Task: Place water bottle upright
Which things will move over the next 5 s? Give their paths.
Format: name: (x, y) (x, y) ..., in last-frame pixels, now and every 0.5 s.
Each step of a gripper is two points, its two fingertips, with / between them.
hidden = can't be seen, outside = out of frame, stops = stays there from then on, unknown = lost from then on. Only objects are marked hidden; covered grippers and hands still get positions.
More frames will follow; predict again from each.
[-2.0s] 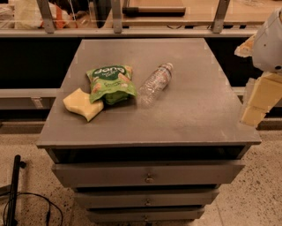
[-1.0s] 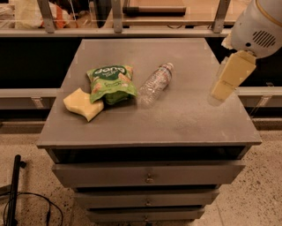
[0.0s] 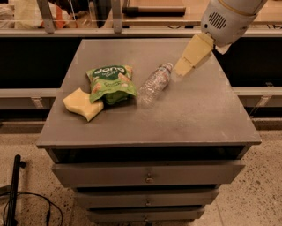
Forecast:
clear plastic water bottle: (155, 85) (155, 85) (155, 85) (155, 85) (155, 85) (155, 85) (155, 85) (155, 85) (155, 85) (168, 83) (166, 80)
robot gripper with yellow fingers: (175, 79)/(223, 53) (165, 77)/(219, 53) (156, 74)/(216, 53) (151, 67)/(218, 54) (149, 60)/(219, 57) (139, 61)/(204, 60) (135, 65)/(196, 68) (140, 71)/(195, 77) (145, 77)/(191, 83) (155, 83)/(181, 86) (154, 80)/(178, 81)

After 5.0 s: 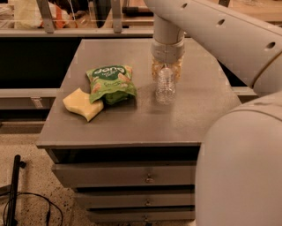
clear plastic water bottle: (166, 80) (166, 73) (159, 66) (167, 45) (175, 39) (179, 40) (176, 43) (173, 51) (169, 56) (172, 57) (176, 58)
robot gripper with yellow fingers: (154, 80)/(178, 81) (150, 70)/(176, 71) (143, 60)/(168, 64) (149, 39)/(172, 44) (158, 34)/(179, 37) (161, 35)/(182, 36) (159, 41)/(179, 38) (157, 50)/(178, 43) (156, 55)/(177, 47) (159, 55)/(182, 50) (163, 54)/(186, 53)

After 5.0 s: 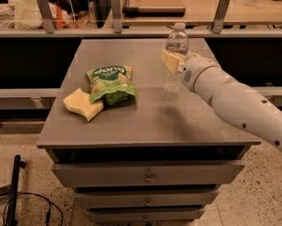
clear plastic water bottle: (176, 58) (177, 61) (176, 66) (174, 71) (175, 73) (176, 72) (177, 72) (178, 71) (178, 72) (179, 71) (181, 68)
robot gripper with yellow fingers: (163, 54)/(186, 53) (163, 58)/(187, 55) (162, 63)/(187, 60) (160, 68)/(187, 64) (161, 70)/(187, 66) (161, 71)/(189, 67) (160, 72)/(191, 68) (152, 73)/(203, 62) (158, 68)/(214, 52) (167, 60)/(223, 42) (182, 46)/(229, 32)

